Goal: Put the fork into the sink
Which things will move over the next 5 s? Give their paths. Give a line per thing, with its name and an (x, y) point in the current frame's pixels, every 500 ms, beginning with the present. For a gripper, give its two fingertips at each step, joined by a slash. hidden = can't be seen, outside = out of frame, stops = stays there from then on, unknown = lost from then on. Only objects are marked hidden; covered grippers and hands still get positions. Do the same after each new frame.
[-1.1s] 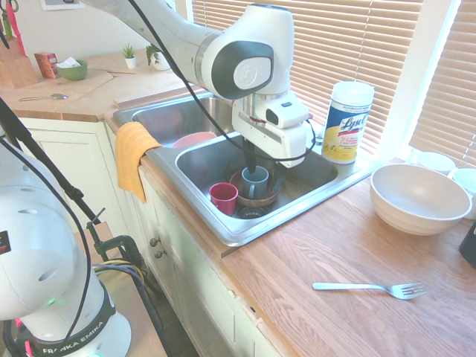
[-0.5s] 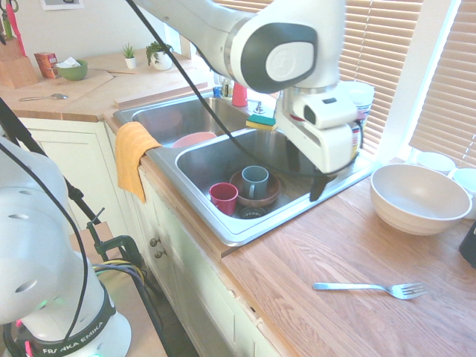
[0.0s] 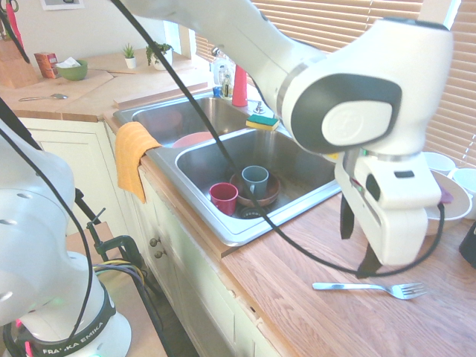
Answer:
silver fork: (370, 289) (370, 289) (370, 289) (370, 289) (373, 276) (389, 206) (331, 189) (276, 174) (263, 193) (269, 208) hidden
gripper: (367, 280)/(349, 242) (376, 304)/(359, 264) (372, 303)/(359, 268) (369, 295)/(362, 275) (369, 287)/(367, 282) (385, 197)/(385, 197) (312, 157)/(312, 157) (277, 175)/(277, 175) (267, 194)/(267, 194) (267, 209)/(267, 209) (267, 214)/(267, 214)

